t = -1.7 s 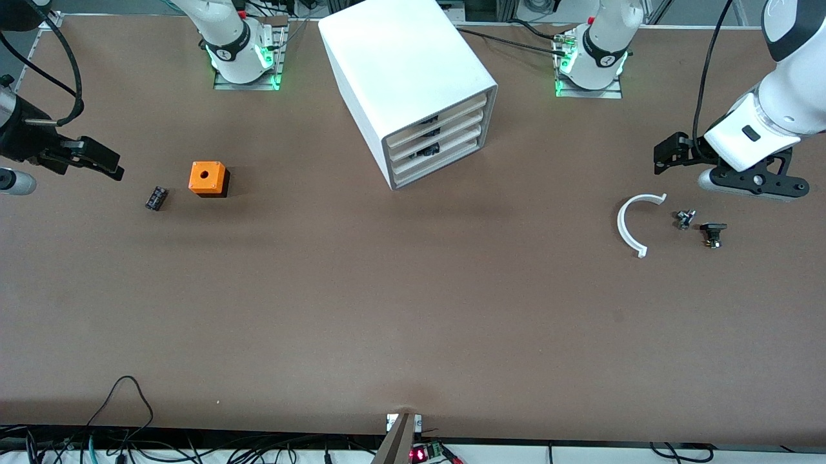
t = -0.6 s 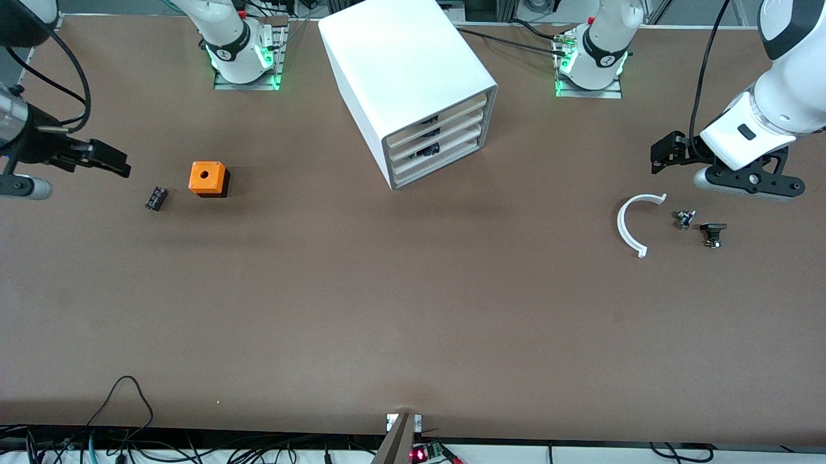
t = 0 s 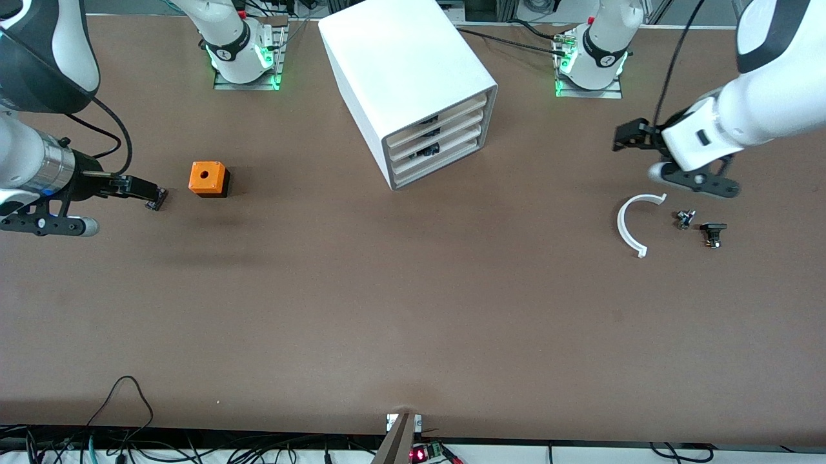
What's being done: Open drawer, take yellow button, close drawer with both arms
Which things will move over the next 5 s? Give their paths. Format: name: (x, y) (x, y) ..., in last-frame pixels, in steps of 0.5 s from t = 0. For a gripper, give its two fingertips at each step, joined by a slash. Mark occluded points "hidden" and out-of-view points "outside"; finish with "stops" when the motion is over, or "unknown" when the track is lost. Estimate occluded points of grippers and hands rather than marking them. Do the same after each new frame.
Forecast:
white drawer: (419, 85) (419, 85) (419, 85) (419, 85) (419, 85) (419, 85) (419, 85) (419, 85) (424, 94) (433, 111) (442, 127)
robot's left gripper: (618, 148)/(661, 160) (528, 123)/(555, 144) (494, 130)/(505, 156) (471, 112)/(476, 132) (468, 102)/(471, 119) (465, 105)/(469, 122) (457, 104)/(461, 121) (453, 107)/(455, 116) (453, 111)/(454, 115) (465, 121)/(465, 125) (478, 149)/(479, 153)
robot's right gripper: (108, 193)/(154, 197) (116, 198)/(161, 201) (117, 197)/(163, 202) (146, 198)/(189, 210) (184, 191)/(221, 211) (220, 196)/(251, 224) (255, 203)/(282, 236) (287, 204)/(310, 241) (328, 208)/(347, 246) (358, 210)/(375, 248) (368, 207)/(386, 244)

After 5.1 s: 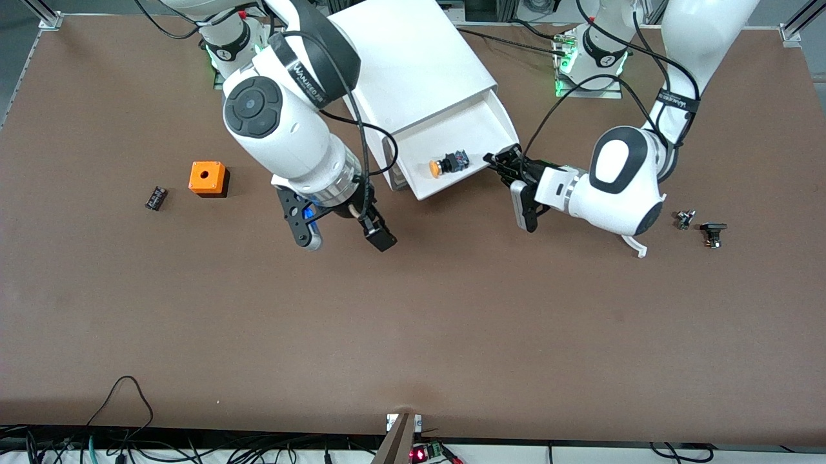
white drawer: (444, 131) (449, 140) (453, 147) (453, 147) (453, 147) (453, 147) (453, 147) (453, 147) (453, 147) (453, 147) (448, 138)
yellow button with black body: (449, 164) (455, 175) (459, 183) (458, 182) (457, 177) (427, 185) (330, 221) (241, 250) (208, 262) (202, 270) (203, 272)
robot's left gripper: (484, 157)/(485, 161) (495, 173)/(496, 178) (504, 168)/(511, 191) (531, 151)/(554, 178) (541, 153)/(580, 177) (555, 192)/(599, 214) (550, 202)/(592, 225) (546, 213)/(592, 223) (504, 229)/(546, 221) (474, 220)/(512, 211) (461, 200)/(496, 187)
robot's right gripper: (372, 205)/(390, 242) (421, 172)/(444, 204) (440, 162)/(462, 193) (449, 165)/(469, 195) (457, 172)/(467, 186) (440, 166)/(452, 180) (328, 210)/(346, 220) (229, 242)/(248, 246) (185, 264)/(201, 265) (194, 270)/(209, 270) (191, 269)/(211, 269)

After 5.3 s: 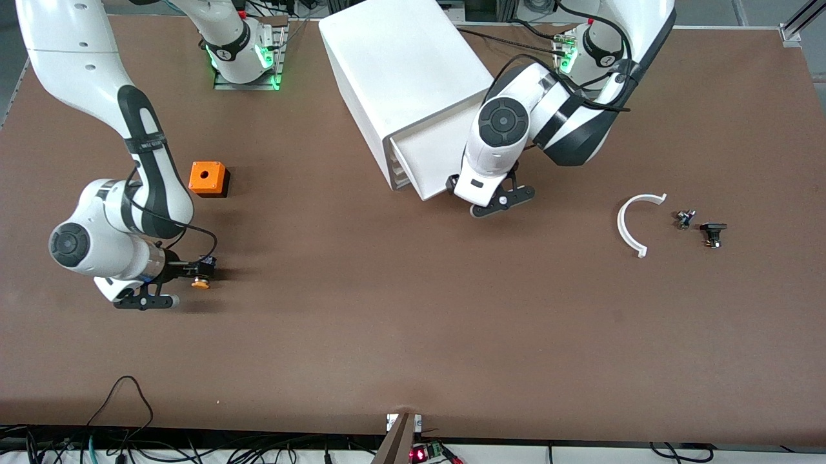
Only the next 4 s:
white drawer: (445, 131) (431, 106) (426, 97) (422, 90) stops
robot's left gripper: (460, 189)/(495, 176) (446, 170)/(482, 159) (434, 152)/(469, 141) (431, 143)/(467, 133) (435, 149)/(472, 142) (508, 182)/(552, 185) (582, 195)/(630, 205) (656, 183)/(708, 194) (667, 162)/(719, 172)
robot's right gripper: (177, 274)/(208, 274) (136, 268)/(174, 269) (102, 226)/(145, 231) (73, 180)/(119, 185) (49, 167)/(101, 171) (43, 167)/(96, 172) stops

